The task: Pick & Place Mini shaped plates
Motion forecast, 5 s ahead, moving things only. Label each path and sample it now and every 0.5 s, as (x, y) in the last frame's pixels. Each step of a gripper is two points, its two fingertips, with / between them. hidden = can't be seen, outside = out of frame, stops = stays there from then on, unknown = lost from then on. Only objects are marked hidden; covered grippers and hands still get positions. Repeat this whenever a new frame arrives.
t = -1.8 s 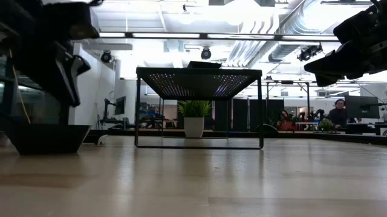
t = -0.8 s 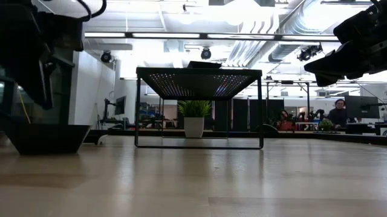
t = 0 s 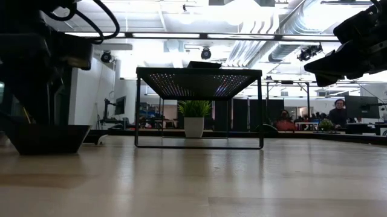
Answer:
black square dish: (47, 139) (47, 139) (47, 139) (43, 139) (62, 75) (98, 10) (166, 14) (196, 38) (201, 55) (203, 63) (203, 65)
robot's left gripper: (55, 123)/(50, 120) (52, 128)/(47, 126) (48, 129)/(45, 127) (45, 128)/(45, 128) (43, 85)/(42, 85) (102, 18)/(102, 18) (163, 22)/(163, 22) (187, 45)/(187, 45) (193, 59)/(193, 59) (193, 67)/(193, 67) (191, 70)/(191, 70)

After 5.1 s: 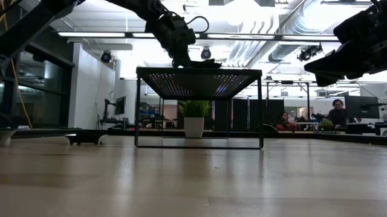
robot's left gripper: (191, 70)/(191, 70) (189, 72)/(189, 72) (189, 73)/(189, 72) (189, 73)/(189, 72) (180, 70)/(180, 68) (134, 54)/(132, 53) (87, 82)/(84, 82) (96, 109)/(94, 111) (96, 122)/(93, 126) (92, 120)/(90, 126) (92, 122)/(90, 130)

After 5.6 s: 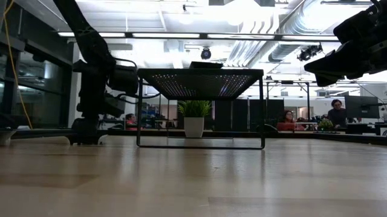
black square dish: (94, 134) (94, 134) (94, 134) (94, 134) (93, 130) (94, 112) (105, 95) (135, 65) (164, 42) (183, 41) (195, 53)
robot's left gripper: (91, 127)/(88, 135) (90, 128)/(87, 136) (89, 132)/(87, 137) (87, 135)/(86, 136) (86, 128)/(86, 128) (85, 111)/(85, 111) (97, 95)/(97, 95) (127, 61)/(127, 61) (156, 45)/(156, 45) (172, 32)/(172, 32) (189, 51)/(189, 51)

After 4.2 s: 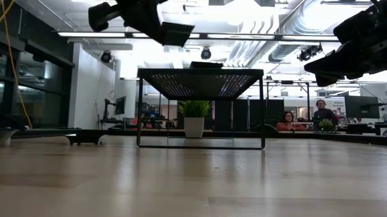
black square dish: (176, 34) (188, 46) (200, 57) (203, 61) (204, 63) (204, 65) stops
robot's left gripper: (163, 40)/(163, 40) (180, 34)/(180, 34) (191, 61)/(191, 61) (191, 66)/(191, 66) (192, 65)/(191, 67) (193, 64)/(190, 67) (197, 61)/(190, 68) (197, 61)/(190, 67) (187, 69)/(179, 74) (144, 59)/(135, 62) (98, 69)/(88, 70)

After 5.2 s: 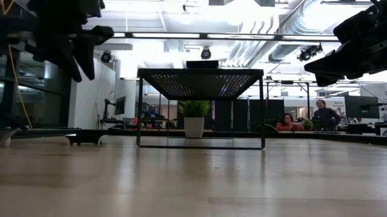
black footed mini plate: (86, 137) (86, 137) (86, 137) (86, 137) (86, 137) (86, 137) (86, 137) (86, 137) (87, 137) (89, 135) (93, 131)
robot's left gripper: (95, 76)/(85, 78) (82, 97)/(71, 101) (93, 109)/(84, 116) (91, 118)/(73, 133) (92, 123)/(77, 137) (90, 123)/(79, 139) (87, 126)/(75, 141) (83, 129)/(73, 142) (78, 135)/(73, 141) (75, 137)/(74, 138) (82, 129)/(82, 130)

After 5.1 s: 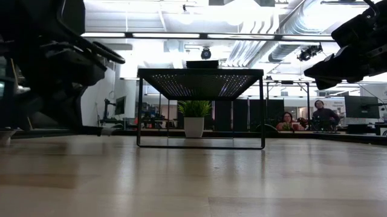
black footed mini plate: (94, 130) (104, 98) (114, 65) (146, 36) (185, 41) (193, 48) (194, 47) (196, 43) (203, 46) (205, 51) (204, 53)
robot's left gripper: (82, 126)/(81, 127) (79, 99)/(78, 100) (97, 63)/(97, 63) (134, 29)/(134, 29) (173, 41)/(172, 42) (175, 50)/(175, 50) (173, 38)/(172, 38) (180, 38)/(180, 38) (192, 51)/(191, 51) (193, 53)/(192, 54) (192, 59)/(192, 59)

